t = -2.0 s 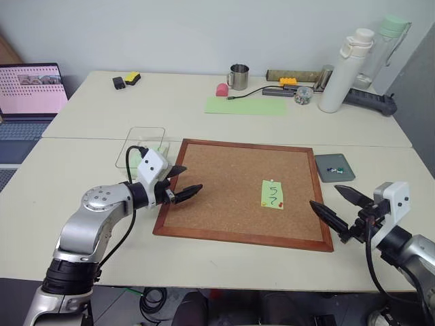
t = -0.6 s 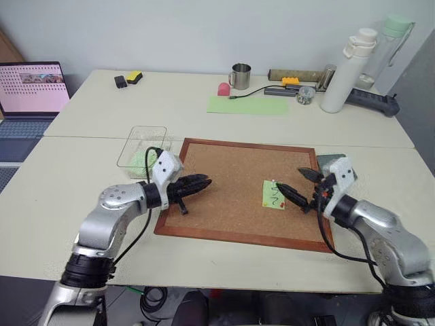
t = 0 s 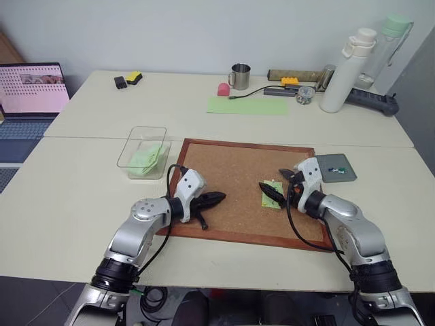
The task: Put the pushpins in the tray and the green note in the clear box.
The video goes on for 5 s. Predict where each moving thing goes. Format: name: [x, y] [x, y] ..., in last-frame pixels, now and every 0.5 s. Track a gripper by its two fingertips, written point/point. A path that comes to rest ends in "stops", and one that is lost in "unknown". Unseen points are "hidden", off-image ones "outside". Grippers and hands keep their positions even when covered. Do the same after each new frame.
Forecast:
white pushpin: [272, 181] [272, 181] hidden hidden hidden hidden hidden hidden [330, 165] [330, 165] hidden
right gripper: [279, 170]/[258, 182] [270, 175]/[260, 181] [268, 177]/[266, 179] [264, 167]/[262, 169] [283, 165]/[281, 167] [327, 157]/[325, 159] [325, 160]/[319, 162] [299, 176]/[291, 183] [275, 192]/[267, 202] [274, 196]/[273, 198] [280, 185]/[279, 187]

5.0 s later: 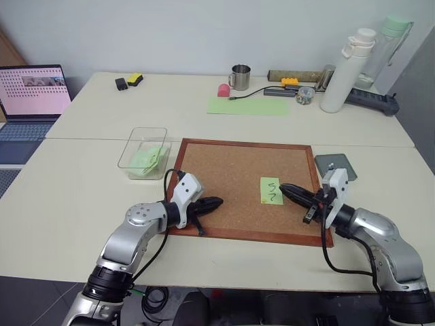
green paper note: [271, 191] [271, 191] [271, 191] [271, 191] [271, 191] [271, 191] [271, 176] [262, 166] [246, 162] [243, 170] [251, 165]
left gripper: [223, 200]/[224, 202] [223, 199]/[224, 201] [223, 200]/[223, 202] [222, 200]/[223, 202] [222, 200]/[222, 202] [222, 200]/[222, 202] [219, 187]/[220, 189] [225, 165]/[227, 168] [245, 164]/[246, 166] [244, 163]/[245, 165] [232, 157]/[233, 160]
right gripper: [280, 185]/[279, 187] [316, 158]/[313, 160] [321, 154]/[313, 158] [296, 166]/[288, 172] [271, 185]/[266, 190] [256, 196]/[256, 198] [257, 180]/[256, 182] [247, 177]/[246, 180] [229, 177]/[228, 179] [222, 179]/[221, 181] [235, 177]/[234, 180]

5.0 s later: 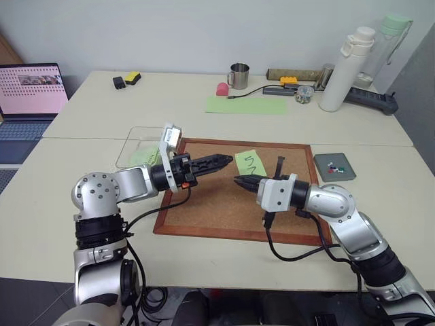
green paper note: [251, 165] [246, 177] [228, 188] [235, 180] stops
left gripper: [232, 157]/[233, 160] [242, 162]/[243, 164] [234, 163]/[235, 165] [218, 163]/[223, 169] [231, 159]/[240, 174] [250, 156]/[258, 176] [249, 159]/[256, 179] [241, 150]/[249, 170] [236, 150]/[243, 169] [217, 153]/[224, 172] [226, 168]/[233, 194]
right gripper: [235, 177]/[234, 180] [224, 175]/[223, 177] [222, 172]/[221, 175] [240, 159]/[239, 163] [291, 157]/[290, 160] [337, 160]/[335, 162] [331, 155]/[330, 157] [331, 154]/[330, 156] [330, 162]/[326, 164] [329, 137]/[304, 150] [283, 162]/[265, 184]

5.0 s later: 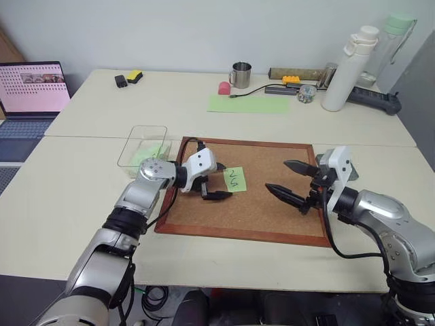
green paper note: [235, 180] [235, 179] [235, 178] [234, 177] [231, 175] [229, 175] [229, 175] [230, 171] [230, 167] [227, 157] [224, 149]
left gripper: [226, 168]/[233, 194] [234, 170]/[240, 192] [236, 176]/[240, 191] [232, 171]/[239, 187] [215, 160]/[225, 184] [194, 159]/[205, 186] [186, 163]/[199, 189] [186, 162]/[200, 189] [190, 159]/[204, 183] [213, 157]/[220, 170] [232, 153]/[233, 156]
right gripper: [283, 162]/[265, 184] [283, 161]/[263, 183] [283, 160]/[263, 181] [281, 159]/[261, 180] [266, 162]/[245, 180] [243, 170]/[222, 183] [235, 173]/[220, 182] [234, 173]/[226, 178] [234, 170]/[232, 173] [234, 159]/[234, 164] [234, 150]/[235, 157]

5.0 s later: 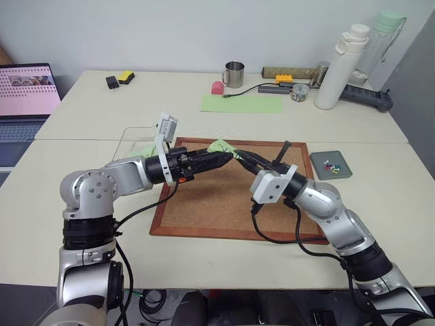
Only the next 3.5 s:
green paper note: [224, 149] [223, 151] [224, 151] [225, 143] [174, 115] [124, 139] [139, 150] [145, 155]
left gripper: [232, 153]/[233, 156] [230, 149]/[231, 151] [228, 149]/[228, 151] [223, 139]/[224, 142] [173, 114]/[174, 117] [125, 139]/[126, 141] [134, 136]/[152, 152] [146, 137]/[169, 162]
right gripper: [234, 150]/[235, 157] [232, 152]/[234, 159] [232, 152]/[235, 159] [235, 143]/[228, 160] [239, 143]/[222, 183] [227, 144]/[213, 183] [239, 143]/[223, 177] [250, 145]/[235, 177]

